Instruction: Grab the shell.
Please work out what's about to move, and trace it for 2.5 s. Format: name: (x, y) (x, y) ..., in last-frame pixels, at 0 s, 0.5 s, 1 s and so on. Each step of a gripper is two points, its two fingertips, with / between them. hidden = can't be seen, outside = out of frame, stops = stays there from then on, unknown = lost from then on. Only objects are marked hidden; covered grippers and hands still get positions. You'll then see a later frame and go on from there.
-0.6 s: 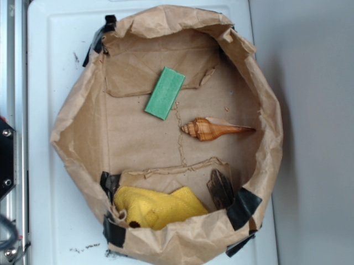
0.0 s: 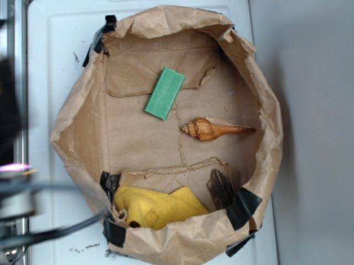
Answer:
black robot gripper: outside (170, 168)/(166, 113) (190, 156)/(186, 101) (203, 154)/(199, 100) (206, 156)/(202, 107) (201, 153)/(198, 106)

